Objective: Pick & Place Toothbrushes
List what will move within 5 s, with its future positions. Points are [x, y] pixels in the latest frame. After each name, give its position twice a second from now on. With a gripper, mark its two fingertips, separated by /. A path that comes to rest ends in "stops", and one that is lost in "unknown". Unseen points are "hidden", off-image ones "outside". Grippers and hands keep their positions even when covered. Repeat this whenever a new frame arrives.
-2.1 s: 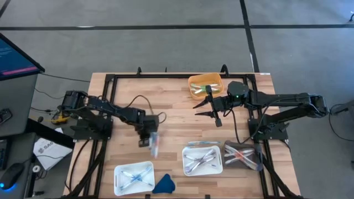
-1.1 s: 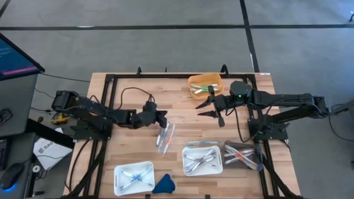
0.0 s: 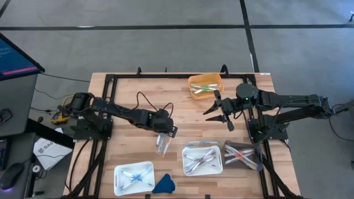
wrapped purple toothbrush: [160, 135] [160, 135] [160, 135] [159, 135] [160, 130] [170, 124] [186, 125] [190, 127] [189, 121] [191, 112] [193, 108]
robot's left gripper: [169, 127]/[169, 127] [162, 130]/[164, 131] [158, 129]/[163, 130] [158, 132]/[162, 134] [157, 131]/[157, 132] [167, 121]/[167, 121] [190, 130]/[190, 130] [192, 128]/[192, 128] [191, 122]/[191, 123] [193, 113]/[193, 113] [194, 108]/[194, 108]
robot's right gripper: [205, 120]/[203, 115] [205, 120]/[203, 115] [205, 120]/[203, 115] [205, 120]/[203, 115] [206, 123]/[204, 118] [214, 128]/[211, 122] [222, 143]/[218, 137] [217, 145]/[213, 140] [197, 122]/[196, 116] [197, 122]/[195, 112] [196, 119]/[194, 108]

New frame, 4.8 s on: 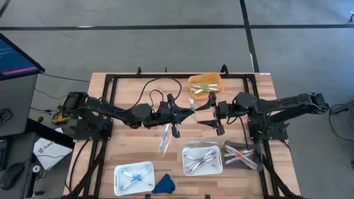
wrapped purple toothbrush: [192, 109] [193, 107] [193, 106] [193, 106] [195, 113] [196, 120] [198, 127] [199, 138] [200, 150] [199, 163] [199, 175]
robot's left gripper: [194, 109]/[194, 109] [194, 108]/[194, 108] [195, 108]/[195, 109] [195, 109]/[195, 109] [194, 112]/[195, 116] [184, 113]/[186, 121] [179, 126]/[181, 132] [178, 127]/[179, 133] [179, 120]/[181, 126] [179, 112]/[182, 117] [180, 112]/[182, 118]
robot's right gripper: [197, 122]/[195, 111] [196, 118]/[194, 107] [190, 118]/[188, 107] [191, 117]/[190, 108] [191, 114]/[191, 113] [192, 115]/[192, 114] [198, 128]/[198, 127] [203, 139]/[202, 138] [210, 149]/[209, 148] [211, 160]/[211, 160] [208, 169]/[208, 168]

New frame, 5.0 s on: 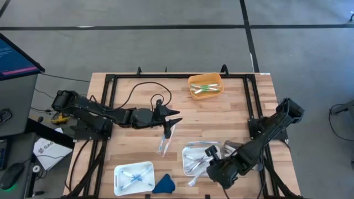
wrapped purple toothbrush: [199, 175] [196, 169] [199, 164] [197, 162] [200, 159] [199, 158] [201, 156] stops
robot's left gripper: [180, 112]/[182, 118] [180, 113]/[182, 118] [180, 119]/[182, 125] stops
robot's right gripper: [208, 169]/[208, 168] [206, 165]/[205, 164] [206, 160]/[205, 160] [206, 158]/[206, 158] [210, 153]/[209, 153] [207, 155]/[206, 152] [212, 153]/[211, 149] [211, 153]/[210, 149] [204, 156]/[202, 153] stops

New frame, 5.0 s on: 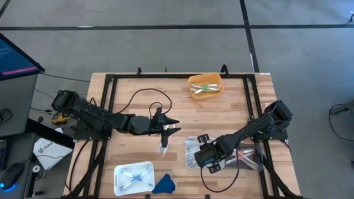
robot's right gripper: [203, 157]/[202, 153] [204, 157]/[202, 153] [204, 157]/[202, 153] [204, 157]/[202, 153] [202, 154]/[201, 150] [202, 154]/[200, 150] [201, 151]/[199, 147] [203, 150]/[202, 146] [206, 165]/[203, 160] [220, 160]/[217, 155] [219, 157]/[216, 153]

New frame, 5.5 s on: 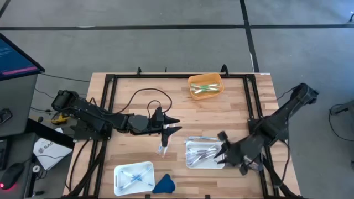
robot's right gripper: [217, 162]/[214, 158] [203, 154]/[201, 150] [198, 147]/[196, 143] [198, 156]/[197, 154] [196, 155]/[195, 153] [197, 153]/[196, 151] [201, 157]/[200, 155] [201, 156]/[201, 156] [205, 156]/[205, 156] [202, 157]/[202, 157] [203, 160]/[202, 157]

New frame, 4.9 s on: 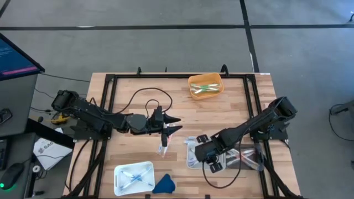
wrapped purple toothbrush: [202, 157] [202, 157] [202, 157] [202, 159] [202, 162] [202, 165] stops
wrapped blue toothbrush: [204, 138] [203, 138] [203, 138] [203, 138] [203, 138] [202, 138] [202, 139] [201, 140] [201, 140] [199, 125] [200, 121]
white tray with purple toothbrushes: [206, 156] [206, 156] [206, 156] [206, 158] [206, 161] [206, 164] stops
robot's right gripper: [203, 160]/[202, 157] [200, 148]/[199, 146] [198, 133]/[198, 133] [196, 138]/[196, 138] [196, 145]/[196, 145] [199, 147]/[199, 147] [196, 145]/[196, 143] [195, 147]/[193, 138] [196, 145]/[195, 138] [195, 135]/[194, 133] [195, 127]/[195, 127]

